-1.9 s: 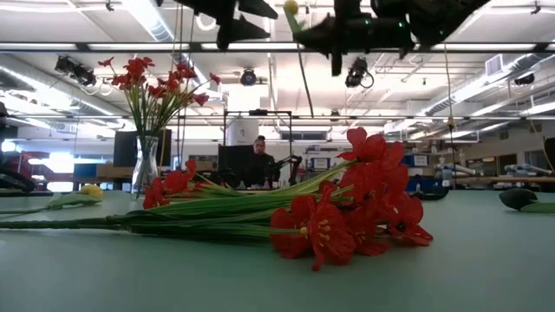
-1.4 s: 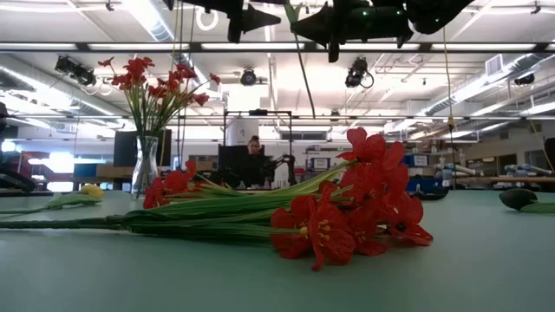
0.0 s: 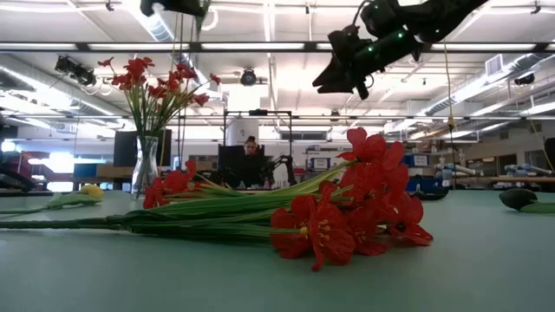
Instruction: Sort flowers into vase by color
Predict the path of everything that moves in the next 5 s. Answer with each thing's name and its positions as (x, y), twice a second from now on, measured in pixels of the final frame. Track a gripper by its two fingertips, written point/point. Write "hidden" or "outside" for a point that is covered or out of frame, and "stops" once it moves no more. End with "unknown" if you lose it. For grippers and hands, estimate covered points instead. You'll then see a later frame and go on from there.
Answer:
yellow tulip: (170, 42) (169, 64) (168, 80) (166, 86) (163, 89) (159, 106) (155, 120) stops
yellow tulip: (54, 203) (54, 203) (54, 203) (54, 203) (54, 203) (54, 203) (54, 203) (54, 203) (54, 203) (71, 177) (88, 150)
robot's left gripper: (202, 14)/(202, 14) (182, 42)/(182, 42) (178, 58)/(178, 58) (171, 62)/(174, 61) (152, 67)/(170, 65) (140, 60)/(159, 58) (125, 36)/(145, 27) (120, 65)/(141, 54) (76, 143)/(105, 137) (43, 201)/(82, 195) (53, 208)/(60, 207)
robot's right gripper: (313, 85)/(317, 91) (314, 86)/(319, 92) (315, 86)/(319, 92) (314, 86)/(319, 92) (312, 83)/(316, 90) (314, 88)/(318, 95) (315, 91)/(320, 98) (329, 110)/(336, 116) (329, 111)/(336, 117) (334, 117)/(341, 123) (334, 116)/(337, 119)

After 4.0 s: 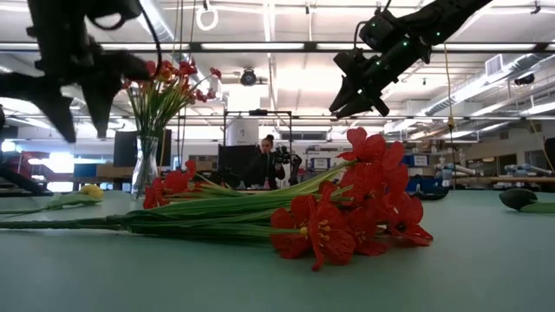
yellow tulip: (155, 120) (156, 120) (156, 120) (156, 120) (156, 120) (156, 120) (156, 120) (157, 118) (201, 162) (222, 185) (222, 185)
yellow tulip: (54, 203) (71, 177) (88, 150) (106, 124) (159, 40) (177, 15) (168, 32) (160, 79) (162, 92) (171, 92) (174, 101)
clear glass vase: (146, 168) (147, 168) (147, 169) (148, 169) (148, 169) (148, 169) (148, 169) (151, 168) (169, 181) (178, 188) (178, 188)
red flower bunch: (158, 107) (158, 107) (159, 107) (160, 107) (160, 107) (160, 107) (160, 107) (166, 107) (201, 155) (217, 179) (217, 179)
robot's left gripper: (76, 143)/(105, 137) (43, 201)/(82, 195) (53, 208)/(60, 207) (146, 123)/(147, 122) (219, 26)/(220, 25) (197, 5)/(198, 4) (168, 13)/(168, 12) (170, 53)/(171, 52) (164, 76)/(165, 76) (177, 72)/(177, 71) (187, 85)/(188, 85)

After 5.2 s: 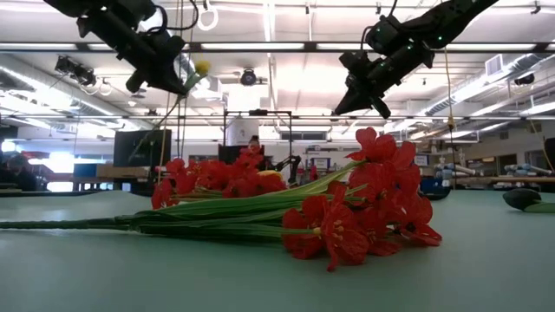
yellow tulip: (222, 185) (222, 185) (222, 185) (222, 185) (222, 185) (222, 185) (224, 185) (230, 185) (235, 185) (242, 181) (250, 170)
yellow tulip: (173, 107) (132, 130) (93, 167) (88, 198) stops
clear glass vase: (178, 188) (178, 188) (178, 188) (178, 188) (178, 188) (178, 188) (179, 188) (183, 187) (186, 186) (190, 182) (193, 173)
red flower bunch: (217, 179) (217, 179) (217, 179) (217, 179) (217, 179) (217, 179) (219, 179) (225, 179) (232, 179) (242, 177) (257, 168)
red flower bunch: (206, 192) (206, 192) (206, 192) (206, 192) (206, 192) (206, 192) (208, 192) (213, 192) (218, 192) (228, 191) (238, 191)
robot's left gripper: (186, 94)/(186, 93) (156, 122)/(157, 121) (113, 165)/(115, 164) (108, 160)/(121, 150) (187, 130)/(188, 126) (216, 163)/(200, 166) (221, 181)/(203, 185) (221, 197)/(203, 200) (220, 198)/(206, 200) (220, 177)/(209, 178) (220, 165)/(208, 165)
robot's right gripper: (335, 112)/(335, 113) (335, 112)/(335, 113) (335, 113)/(335, 113) (335, 113)/(338, 116) (334, 113)/(339, 117) (335, 118)/(340, 123) (337, 122)/(341, 126) stops

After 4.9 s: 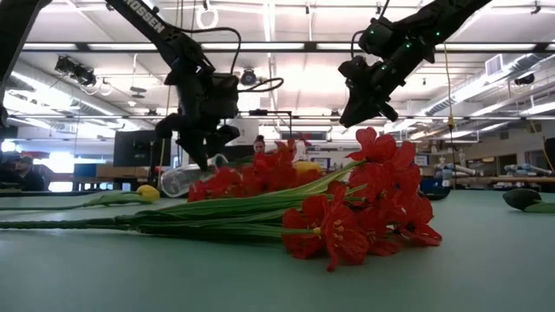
yellow tulip: (249, 176) (256, 146) (263, 113) (263, 76) (242, 31) (235, 17) (234, 11) (232, 5) (212, 58) (191, 115) (186, 124)
clear glass vase: (193, 177) (195, 158) (201, 140) (204, 122) (213, 86) (220, 65) (227, 49) (234, 33) (209, 89) (180, 151) (172, 160)
red flower bunch: (253, 174) (271, 145) (283, 109) (280, 68) (249, 26) (239, 14) (236, 9) (233, 4) (213, 55) (194, 108) (191, 117)
robot's left gripper: (220, 170)/(208, 170) (224, 148)/(213, 147) (227, 123)/(216, 120) (230, 102)/(219, 95) (233, 65)/(221, 56) (246, 69)/(238, 63) (238, 69)/(238, 59) (239, 2)/outside (225, 80)/(226, 73) (181, 131)/(189, 128) (170, 151)/(179, 150)
robot's right gripper: (340, 123)/(344, 127) (340, 123)/(345, 127) (329, 108)/(332, 114) (317, 84)/(319, 91) (312, 72)/(314, 79) (317, 82)/(319, 89) (318, 85)/(321, 91) (317, 83)/(320, 90) (313, 72)/(315, 80) stops

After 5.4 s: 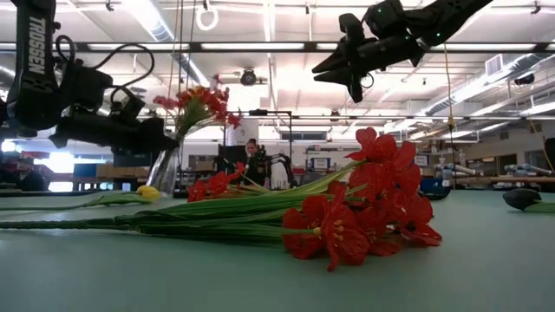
yellow tulip: (182, 132) (186, 128) (189, 124) (193, 122) (189, 115) (193, 116) (216, 98) (236, 77) (226, 63) (216, 50) (194, 63)
clear glass vase: (166, 167) (167, 166) (169, 165) (170, 165) (174, 161) (177, 162) (207, 136) (235, 109) (227, 102) (219, 94) (195, 112)
red flower bunch: (189, 124) (193, 120) (198, 117) (203, 115) (200, 105) (206, 106) (224, 87) (238, 64) (227, 52) (216, 39) (195, 54)
robot's left gripper: (170, 145)/(179, 143) (170, 150)/(178, 148) (176, 139)/(182, 138) (177, 146)/(182, 145) (179, 136)/(183, 135) (184, 139)/(187, 135) (221, 105)/(221, 95) (232, 77)/(235, 65) (275, 24)/(281, 12) (255, 16)/(263, 2) (195, 90)/(204, 82)
robot's right gripper: (312, 71)/(313, 78) (309, 68)/(310, 75) (305, 64)/(306, 71) (299, 60)/(301, 69) (298, 72)/(302, 81) (303, 82)/(307, 91) (306, 79)/(307, 89) (344, 88)/(344, 96) (351, 87)/(351, 95) (359, 78)/(359, 89) (367, 65)/(364, 77)

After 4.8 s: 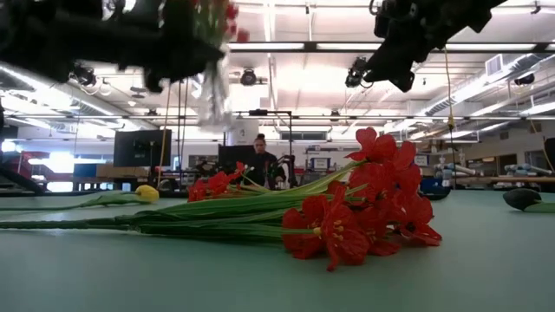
yellow tulip: (210, 42) (187, 91) (190, 118) (195, 117) (195, 113) (184, 114) (180, 115) (167, 124) (146, 124) stops
clear glass vase: (214, 89) (182, 139) (181, 164) (186, 165) (183, 165) (179, 166) (178, 165) (166, 163) (148, 166) (152, 166) (155, 166)
red flower bunch: (209, 31) (189, 83) (194, 112) (201, 112) (203, 103) (196, 98) (196, 102) (180, 110) (158, 115) (158, 112) (155, 109)
robot's left gripper: (216, 62)/(225, 51) (185, 115)/(195, 111) (186, 139)/(197, 137) (191, 143)/(202, 141) (187, 154)/(199, 155) (177, 158)/(197, 156) (178, 146)/(196, 143) (167, 148)/(181, 147) (145, 153)/(160, 153) (149, 159)/(172, 159) (148, 157)/(175, 160)
robot's right gripper: (365, 68)/(364, 80) (369, 67)/(366, 79) (378, 76)/(373, 87) (379, 79)/(375, 89) (379, 79)/(375, 90) (377, 77)/(374, 89) (376, 80)/(373, 91) (357, 92)/(354, 103) (355, 103)/(351, 113) (353, 109)/(349, 118) (353, 110)/(349, 119)

